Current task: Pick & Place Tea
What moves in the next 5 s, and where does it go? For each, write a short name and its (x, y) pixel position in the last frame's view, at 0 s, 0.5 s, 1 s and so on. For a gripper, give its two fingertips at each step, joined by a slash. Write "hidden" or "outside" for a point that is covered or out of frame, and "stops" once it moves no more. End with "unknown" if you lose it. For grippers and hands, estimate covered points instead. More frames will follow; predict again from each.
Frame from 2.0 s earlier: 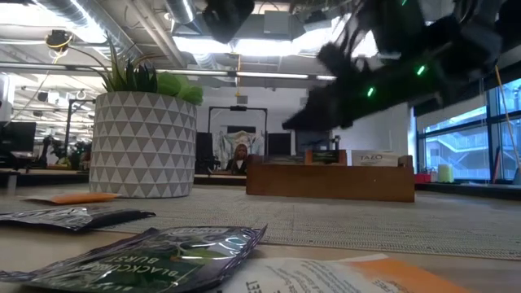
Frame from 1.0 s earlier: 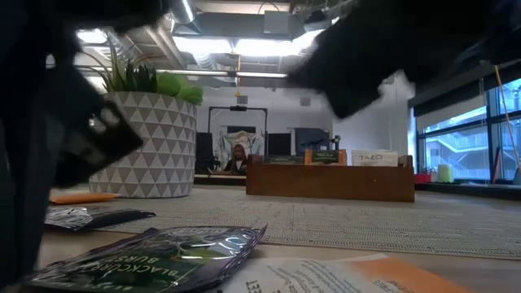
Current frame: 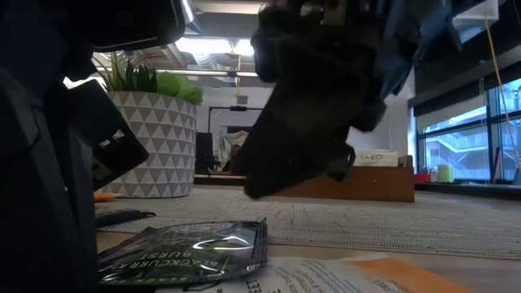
purple blackcurrant tea packet: (171, 254) (173, 254) (193, 247) (205, 243) hidden hidden hidden hidden hidden hidden hidden
robot's left gripper: outside outside outside outside (152, 192)/(151, 192) (243, 37)/(244, 30) outside outside outside outside outside
robot's right gripper: (241, 173)/(251, 195) (241, 202)/(252, 227) (248, 201)/(257, 229) (252, 208)/(259, 228) (255, 181)/(256, 184) (369, 57)/(368, 58) outside outside outside outside outside

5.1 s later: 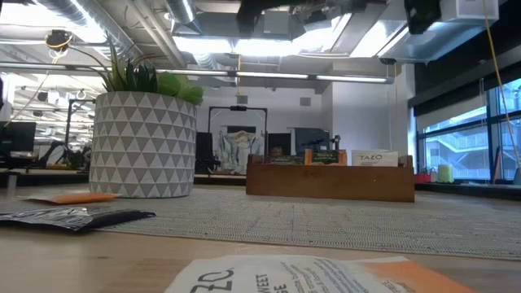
purple blackcurrant tea packet: hidden hidden (317, 58) (313, 60) (314, 62) (312, 70) (305, 80) (287, 117) (276, 148) (277, 162) (278, 167)
robot's left gripper: outside (296, 60)/(296, 60) (295, 65)/(295, 65) (285, 70)/(285, 69) (289, 66)/(289, 66) (286, 66)/(286, 55) (287, 13)/outside outside outside outside outside
robot's right gripper: outside outside/(360, 13) (332, 13)/(319, 36) (312, 8)/(304, 28) (307, 25)/(304, 32) (304, 40)/(304, 40) (311, 50)/(311, 50) (287, 97)/(287, 97) (281, 126)/(281, 126) (281, 142)/(281, 142) (279, 149)/(283, 149)

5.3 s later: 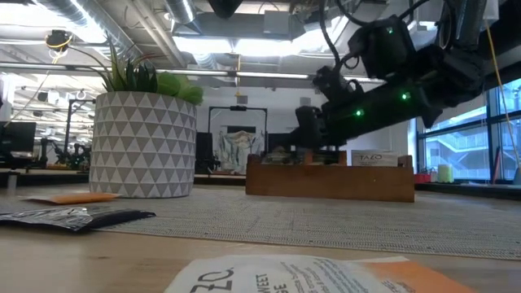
purple blackcurrant tea packet: (72, 218) (72, 218) (72, 218) (72, 218) (74, 218) (77, 217) (88, 217) (98, 216) (102, 214) (167, 168) (260, 102)
robot's left gripper: outside (191, 22)/outside (63, 180)/(56, 173) (34, 215)/(27, 219) (39, 231)/(32, 237) (43, 224)/(36, 230) (58, 217)/(52, 223) (69, 234)/(68, 243) (69, 235)/(67, 244) (84, 124)/(79, 114) (170, 59)/(166, 46)
robot's right gripper: (283, 141)/(291, 141) (279, 86)/(274, 92) (273, 53)/(262, 64) (214, 108)/(209, 113) (166, 189)/(163, 179) (138, 169)/(150, 182) (152, 184)/(169, 204) (160, 192)/(177, 212) (170, 203)/(173, 207) (200, 156)/(201, 157) (348, 41)/(347, 42)

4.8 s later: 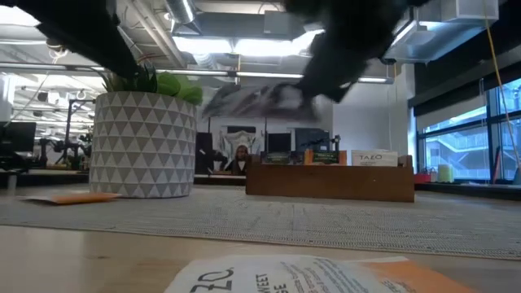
robot's left gripper: (135, 78)/(128, 67) outside outside outside outside outside outside outside outside outside outside
robot's right gripper: (297, 97)/(297, 97) outside outside outside outside outside outside outside outside outside outside

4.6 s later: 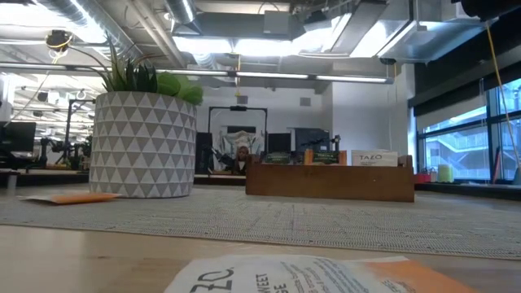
purple blackcurrant tea packet: hidden hidden hidden (278, 49) (281, 65) (283, 72) (284, 76) (286, 79) (283, 115) (274, 151) (275, 162)
robot's left gripper: outside outside outside (267, 24)/(267, 24) (271, 54)/(271, 53) (280, 44)/(280, 43) (280, 45)/(280, 43) (244, 4)/outside outside stops
robot's right gripper: outside outside outside/(288, 10) (327, 17)/(317, 41) (310, 36)/(300, 56) (303, 31)/(298, 41) (300, 32)/(300, 33) (295, 44)/(295, 44) (291, 96)/(292, 96) (281, 136)/(281, 136) (283, 149)/(284, 148)

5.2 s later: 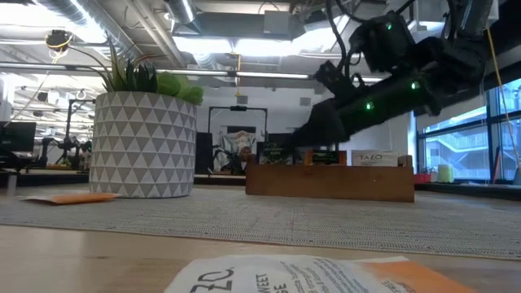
white and orange Tazo tea packet: (317, 282) (317, 282) (317, 282) (325, 279) (332, 275) (338, 275) (340, 273) (334, 267) (334, 270) (335, 276) (335, 281)
robot's left gripper: outside outside outside (204, 171)/(194, 163) outside outside outside outside outside outside outside
robot's right gripper: (283, 143)/(286, 142) (282, 85)/(285, 89) (368, 28)/(341, 43) (448, 24)/(386, 51) (451, 216)/(378, 202) (431, 209)/(400, 221) (421, 207)/(408, 227) (409, 275)/(398, 288) (422, 278)/(414, 289) (435, 271)/(430, 281) (426, 263)/(426, 279)

